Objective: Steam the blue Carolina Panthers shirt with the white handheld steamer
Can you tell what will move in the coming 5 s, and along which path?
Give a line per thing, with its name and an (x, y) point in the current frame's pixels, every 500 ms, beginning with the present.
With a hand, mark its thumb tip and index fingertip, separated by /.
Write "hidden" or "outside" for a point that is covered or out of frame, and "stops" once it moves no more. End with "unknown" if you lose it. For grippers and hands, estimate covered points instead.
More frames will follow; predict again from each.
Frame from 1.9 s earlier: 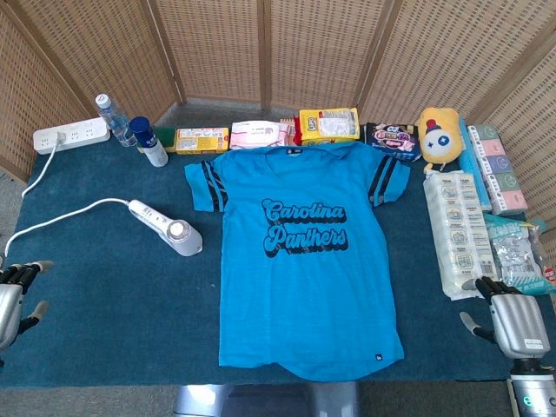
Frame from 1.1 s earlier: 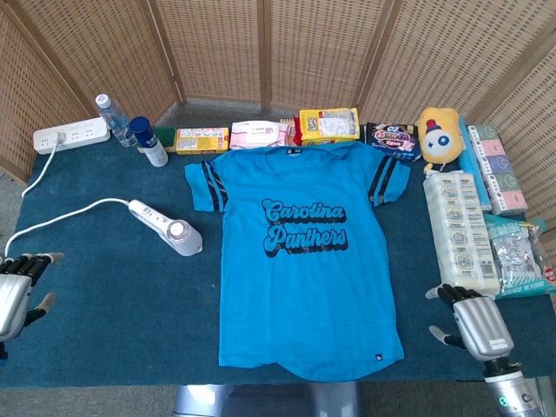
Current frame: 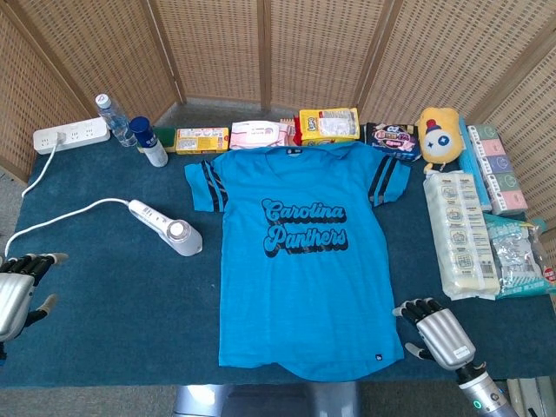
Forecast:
left robot hand: (56, 296)/(67, 257) (56, 298)/(67, 259) (56, 300)/(66, 261) (51, 301)/(62, 262) (48, 301)/(58, 262) (49, 301)/(59, 262) (46, 300)/(56, 261) (47, 301)/(56, 262) (58, 296)/(70, 257) (74, 282)/(89, 240) (98, 255)/(117, 210)
right robot hand: (407, 345)/(394, 313) (402, 345)/(388, 313) (401, 346)/(387, 314) (392, 343)/(377, 314) (384, 339)/(372, 317) (390, 342)/(377, 323) (380, 341)/(371, 328) (378, 334)/(371, 325) (376, 330)/(369, 322) (375, 327)/(370, 320) (379, 323)/(375, 316)

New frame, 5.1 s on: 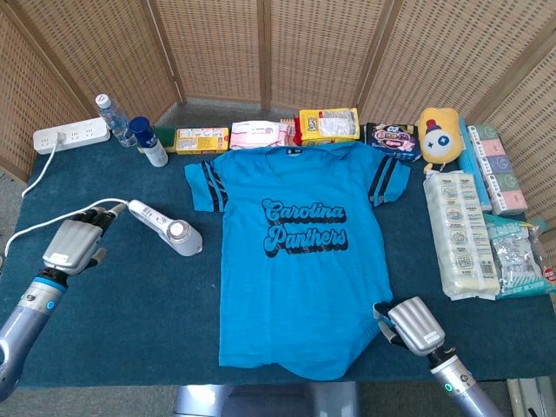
white handheld steamer: (169, 229) (169, 229) (168, 226) (170, 228) (170, 228) (170, 228) (179, 228) (169, 240) (165, 241) (195, 241) (235, 259)
left robot hand: (104, 250)/(123, 206) (142, 234)/(163, 195) (152, 225)/(174, 189) (145, 222)/(167, 184) (151, 223)/(172, 186) (162, 222)/(183, 185) (172, 228)/(186, 212) (164, 241)/(174, 223) (157, 241)/(168, 222) (187, 242)/(198, 222) (228, 259)/(240, 242)
right robot hand: (381, 322)/(376, 315) (387, 319)/(382, 312) (390, 317)/(386, 310) (391, 317)/(387, 310) (393, 316)/(389, 309) (397, 315)/(394, 308) stops

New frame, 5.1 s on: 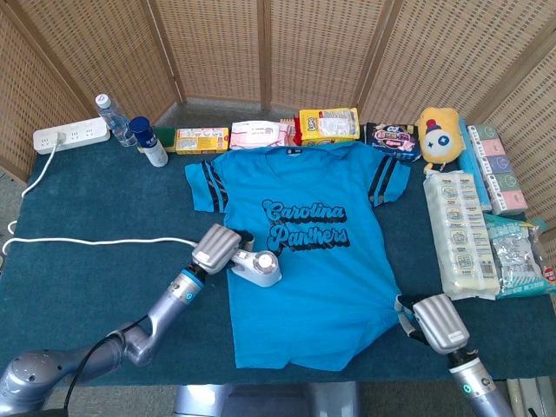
white handheld steamer: (242, 263) (266, 276) (256, 271) (252, 270) (271, 287) (272, 293) (259, 281) (252, 267) (253, 277) (253, 290) (260, 295)
left robot hand: (236, 262)/(248, 246) (259, 275)/(273, 260) (250, 269)/(263, 254) (245, 269)/(258, 253) (263, 285)/(278, 271) (263, 290)/(279, 275) (247, 276)/(262, 260) (240, 264)/(252, 247) (241, 274)/(254, 258) (240, 285)/(254, 270) (247, 289)/(262, 275)

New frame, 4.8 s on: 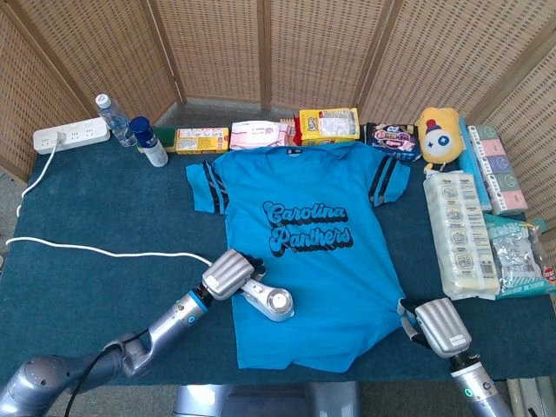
white handheld steamer: (257, 295) (263, 296) (249, 269) (258, 275) (265, 291) (251, 281) (266, 295) (256, 288) (252, 288) (261, 298) (263, 294)
left robot hand: (245, 289)/(260, 275) (251, 288)/(265, 275) (236, 264)/(248, 248) (244, 270)/(256, 253) (252, 284)/(266, 269) (239, 275)/(252, 260) (254, 288)/(268, 273) (245, 281)/(259, 266) (241, 281)/(255, 266) (250, 291)/(264, 276) (253, 287)/(267, 272)

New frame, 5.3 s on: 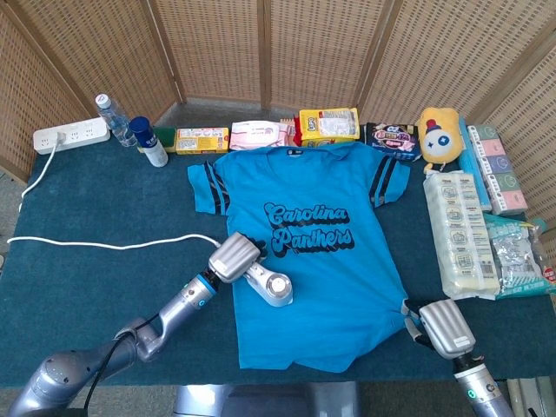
white handheld steamer: (260, 278) (257, 260) (263, 265) (257, 267) (207, 250) (173, 239) (177, 238) (179, 239) (178, 239) stops
left robot hand: (249, 273)/(262, 256) (247, 255)/(259, 238) (251, 259)/(264, 242) (244, 262)/(258, 245) (191, 247)/(204, 228) (158, 238)/(169, 219) (163, 237)/(172, 219) (166, 239)/(176, 215) (165, 239)/(174, 201) (163, 237)/(171, 184) (162, 238)/(179, 186)
right robot hand: (407, 319)/(403, 313) (410, 318)/(407, 311) (411, 318)/(408, 311) (411, 319)/(407, 312) (404, 321)/(401, 314) (398, 321)/(395, 315) (399, 321)/(396, 315) (402, 326)/(394, 308) stops

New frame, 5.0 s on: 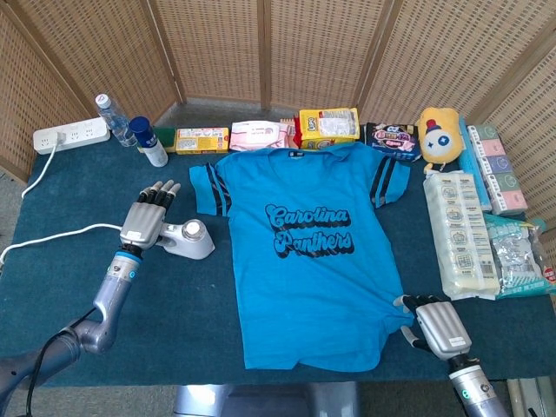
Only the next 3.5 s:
left robot hand: (162, 238)/(179, 186) (162, 239)/(181, 189) (165, 246)/(183, 195) (162, 247)/(181, 196) (161, 247)/(179, 199) (157, 255)/(172, 205) (117, 281)/(126, 230) (53, 316)/(54, 274)
right robot hand: (403, 328)/(394, 303) (403, 328)/(394, 303) (401, 328)/(393, 304) (400, 328)/(393, 305) (401, 328)/(394, 305) (404, 327)/(396, 304) (415, 318)/(409, 295) (437, 310)/(437, 290)

